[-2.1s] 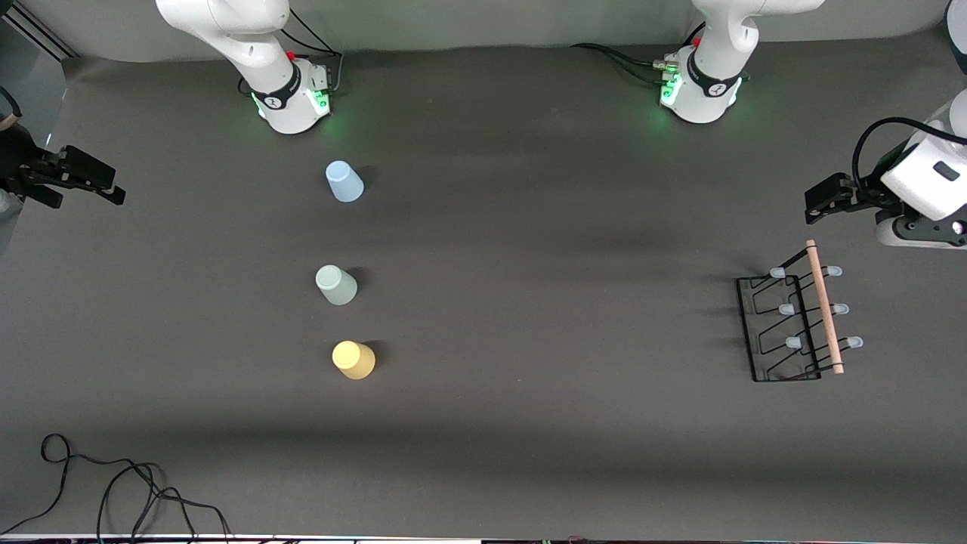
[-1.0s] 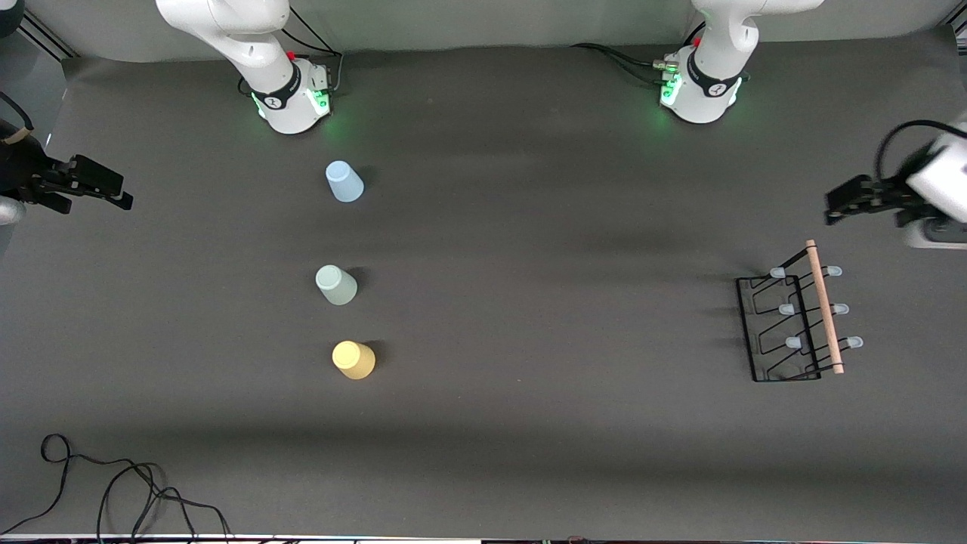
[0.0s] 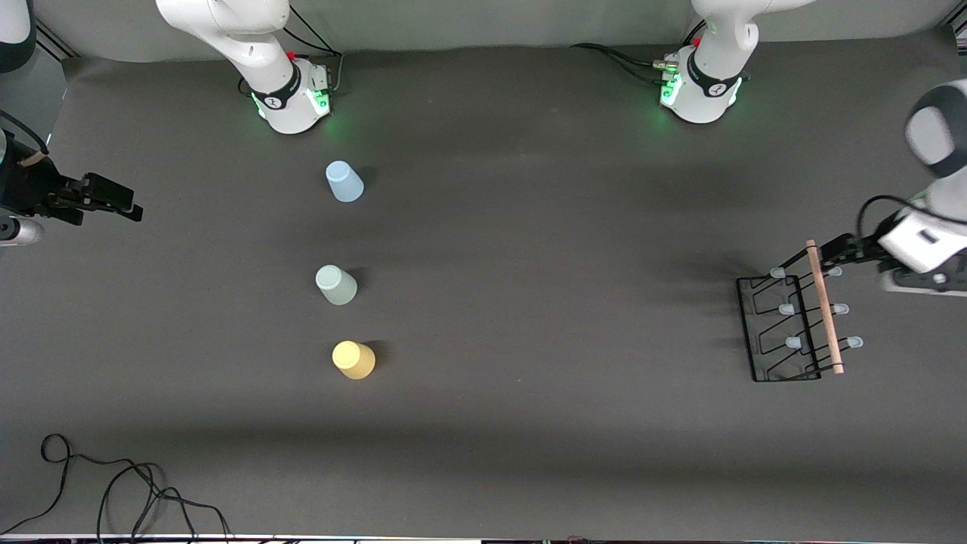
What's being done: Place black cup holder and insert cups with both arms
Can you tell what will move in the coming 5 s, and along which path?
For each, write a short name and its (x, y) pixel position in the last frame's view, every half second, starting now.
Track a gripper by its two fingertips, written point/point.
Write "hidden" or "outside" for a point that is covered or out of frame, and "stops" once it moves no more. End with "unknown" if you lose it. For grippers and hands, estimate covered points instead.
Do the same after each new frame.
black wire cup holder with wooden handle: (793, 316) (793, 316) (799, 314) (810, 310) (824, 300) (643, 285) (509, 273) (453, 269) stops
robot's left gripper: (826, 267)/(880, 270) (796, 283)/(844, 287) (806, 296)/(827, 298) (837, 292)/(846, 292) (848, 280)/(858, 280) (654, 258)/(664, 257) (482, 235)/(491, 235) (441, 241)/(449, 241) (441, 251)/(449, 251) (428, 257)/(465, 258) (533, 239)/(589, 246)
robot's right gripper: (84, 219)/(139, 216) (83, 219)/(139, 216) (83, 219)/(138, 216) (83, 219)/(138, 216) (83, 219)/(138, 216) (82, 219)/(137, 215) (77, 218)/(132, 215) (78, 216)/(133, 213) (87, 215)/(142, 213) (185, 231)/(237, 232) (265, 261)/(309, 264)

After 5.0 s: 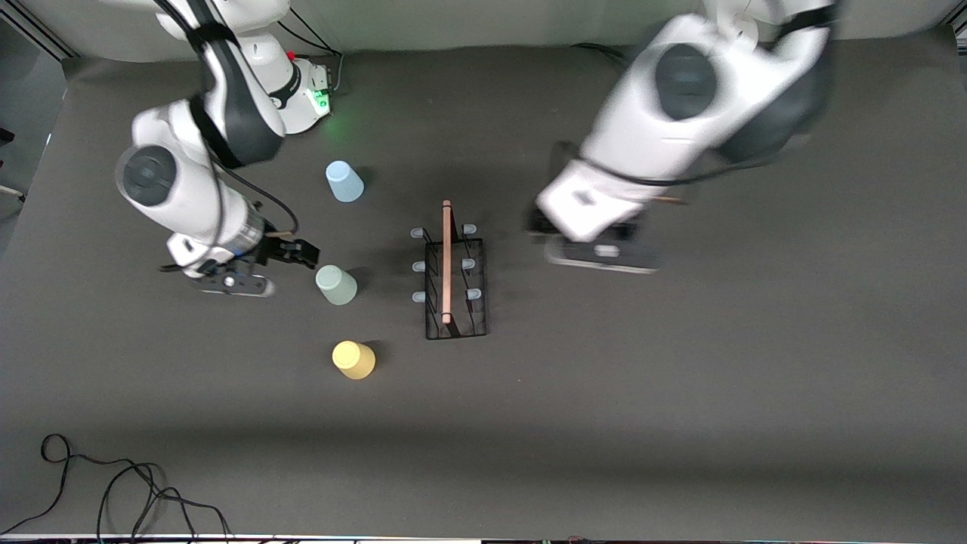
pale green cup: (335, 284) (335, 284) (335, 277) (334, 269) (375, 249) (419, 238) (425, 247) stops
robot's left gripper: (536, 239)/(592, 246) (742, 239)/(799, 246) (822, 215)/(886, 216) stops
robot's right gripper: (266, 261)/(310, 264) (301, 283)/(340, 286) (320, 279)/(353, 281) (313, 273)/(342, 275) (358, 234)/(388, 241) (407, 219)/(436, 227) (399, 224)/(441, 236) (316, 277)/(362, 283) (301, 342)/(344, 348) (329, 360)/(368, 367) (338, 350)/(366, 355)

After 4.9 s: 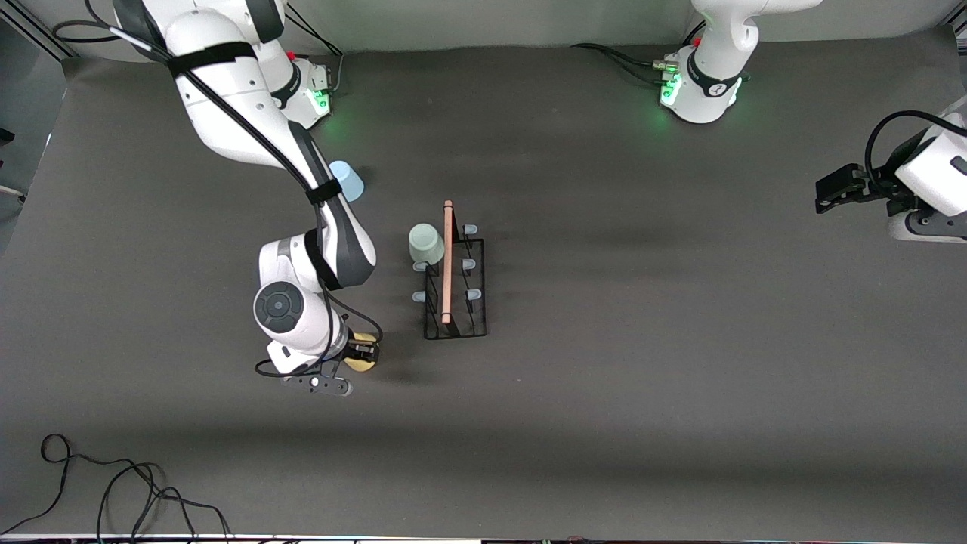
yellow cup: (358, 352) (358, 317) (404, 296) (423, 298) stops
robot's right gripper: (339, 353)/(367, 358) (334, 319)/(365, 326) (383, 297)/(414, 304) (401, 298)/(432, 305) (378, 296)/(422, 307) (226, 260)/(280, 264) (93, 209)/(152, 209) (93, 212)/(152, 211) (81, 217)/(138, 215) (71, 209)/(130, 204) (71, 210)/(131, 204)

